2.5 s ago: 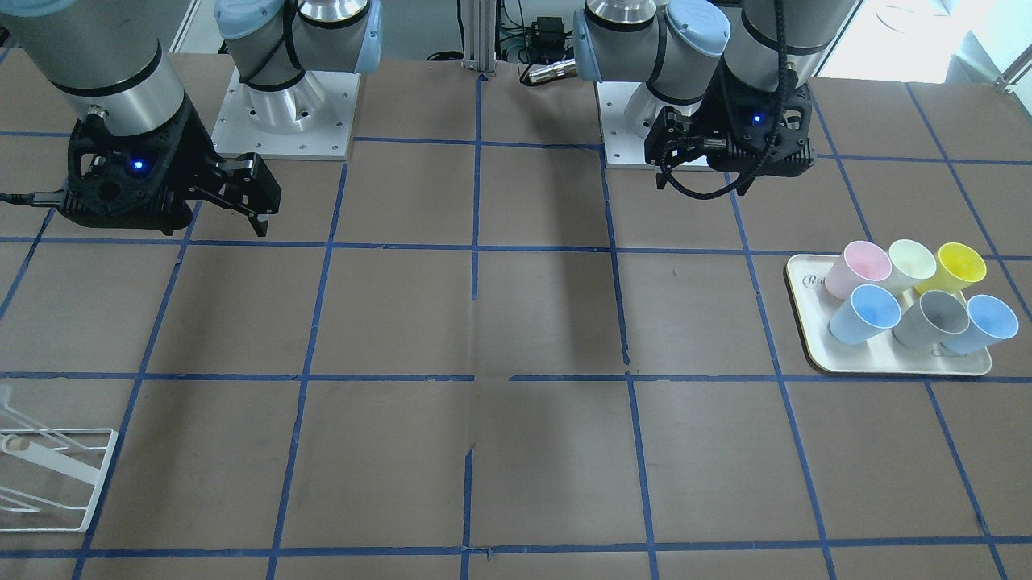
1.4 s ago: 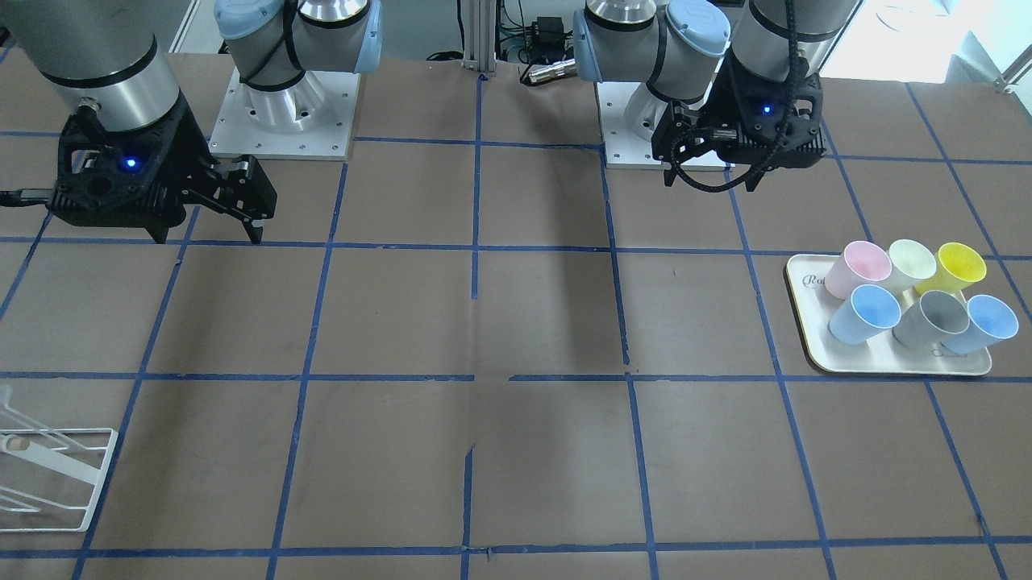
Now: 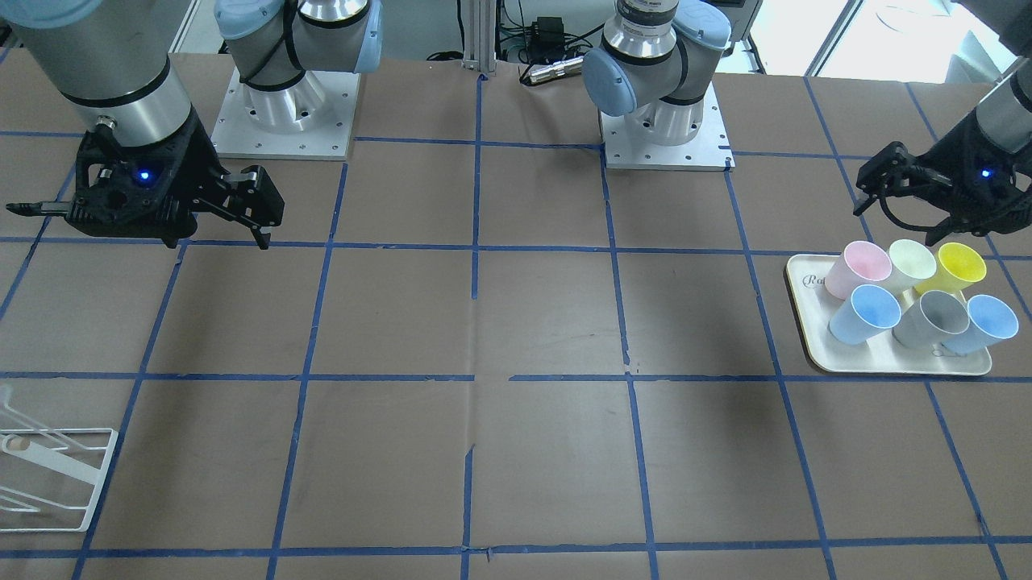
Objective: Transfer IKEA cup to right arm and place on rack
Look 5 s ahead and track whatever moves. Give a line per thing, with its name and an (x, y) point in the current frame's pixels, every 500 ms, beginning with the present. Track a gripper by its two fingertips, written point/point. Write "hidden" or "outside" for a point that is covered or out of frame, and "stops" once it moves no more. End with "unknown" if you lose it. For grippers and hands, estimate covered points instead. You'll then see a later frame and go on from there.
light blue cup: (864, 314) (864, 314) (864, 314) (864, 314) (864, 314) (863, 316) (861, 319) (800, 299) (732, 276) (651, 245) (550, 200)
robot's left gripper: (923, 239)/(856, 212) (949, 287)/(886, 255) (949, 320)/(891, 286) (928, 335)/(877, 299) (917, 344)/(871, 310) (895, 341)/(873, 324) (884, 334)/(882, 333) (865, 326)/(864, 325) (772, 300)/(771, 299) (667, 253)/(667, 252) (562, 207)/(561, 206)
robot's right gripper: (262, 243)/(177, 242) (262, 244)/(178, 243) (263, 244)/(178, 243) (264, 244)/(180, 243) (264, 244)/(180, 243) (265, 245)/(181, 244) (265, 245)/(181, 245) (265, 243)/(181, 243) (271, 241)/(189, 242) (295, 231)/(215, 248) (341, 195)/(270, 240)

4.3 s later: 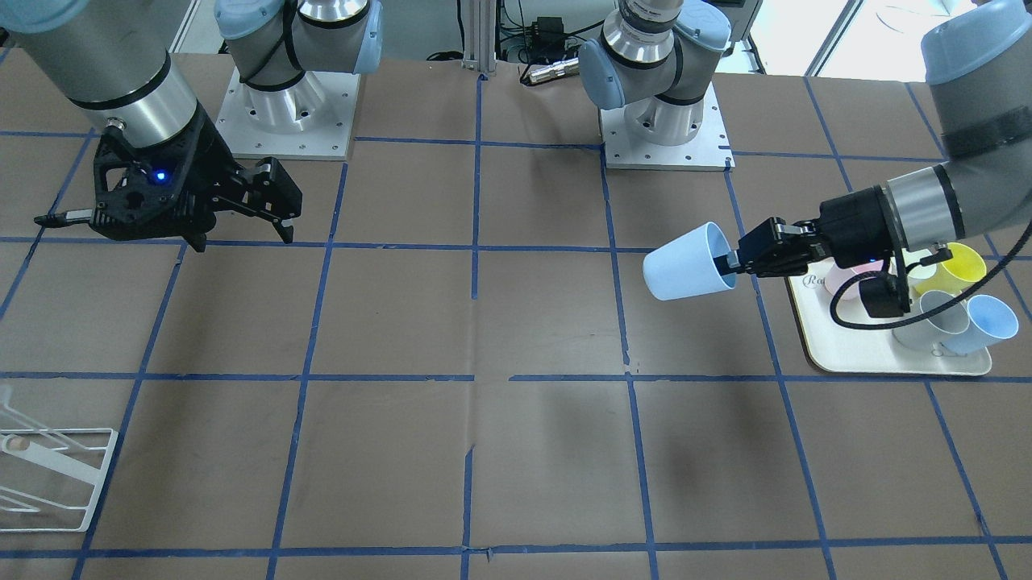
light blue cup: (690, 263) (589, 217) (536, 195) (512, 188) (489, 181) (476, 173) (472, 166) (468, 159) stops
robot's left gripper: (707, 271)/(706, 270) (598, 220)/(597, 219) (516, 194)/(516, 193) (501, 192)/(501, 192) (494, 180)/(494, 180) (492, 177)/(492, 177) (486, 161)/(486, 161) stops
robot's right gripper: (286, 237)/(206, 246) (323, 213)/(248, 248) (374, 170)/(312, 231) (387, 146)/(346, 226) (420, 98)/(396, 182) (433, 103)/(412, 185) (435, 122)/(414, 203) (444, 132)/(423, 213) (463, 116)/(442, 199) (468, 117)/(449, 199) (471, 115)/(451, 192)

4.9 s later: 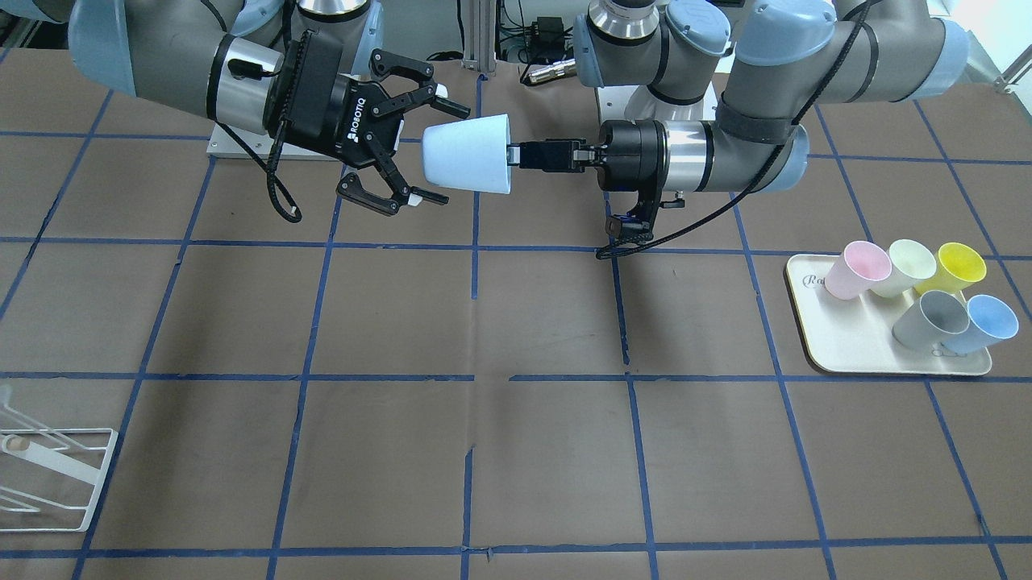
light blue cup: (468, 155) (468, 154) (469, 153) (410, 181) (334, 217) (236, 256) (100, 299) (49, 335) (18, 360) (7, 375) (11, 385)
robot's left gripper: (482, 154)/(482, 154) (482, 154)/(482, 154) (484, 153)/(484, 153) (500, 149)/(501, 148) (562, 135)/(564, 133) (631, 128)/(600, 115) (707, 168)/(647, 170) (704, 169)/(636, 176) (712, 175)/(642, 184) (717, 208)/(646, 208) (728, 220)/(656, 213)
robot's right gripper: (470, 115)/(450, 195) (473, 122)/(457, 186) (473, 121)/(457, 184) (469, 122)/(451, 184) (402, 171)/(370, 224) (254, 226)/(207, 264) (94, 270)/(38, 305) (34, 307)/outside (7, 320)/outside outside outside

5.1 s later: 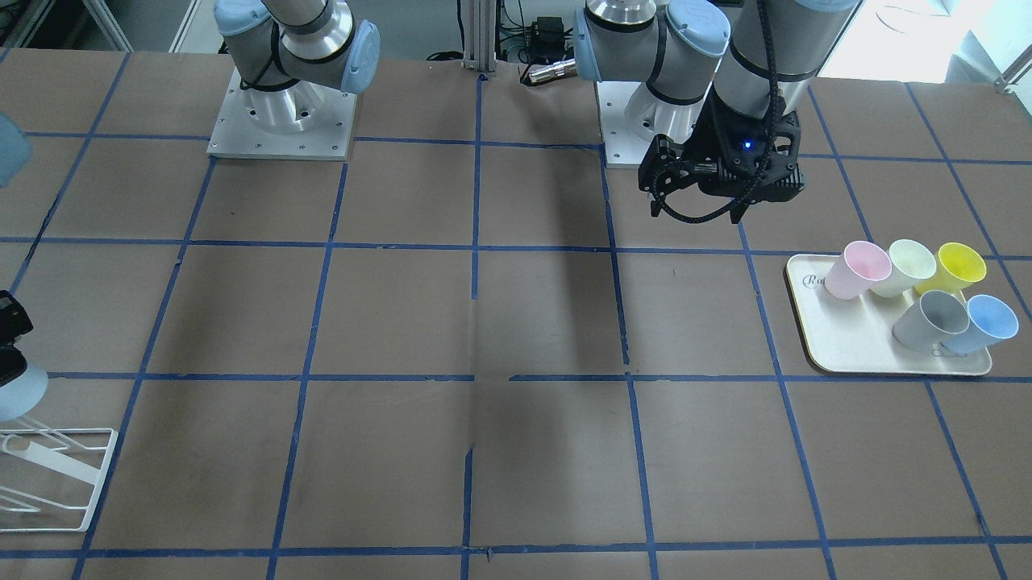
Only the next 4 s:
light blue cup: (13, 388) (30, 400) (30, 408) stops
robot's right gripper: (3, 355)/outside (11, 371)/outside (10, 370)/outside (134, 304)/(35, 348) (299, 278)/(208, 289) (272, 260)/(183, 257) (262, 239)/(178, 235) (255, 242)/(168, 238) (241, 241)/(152, 234)

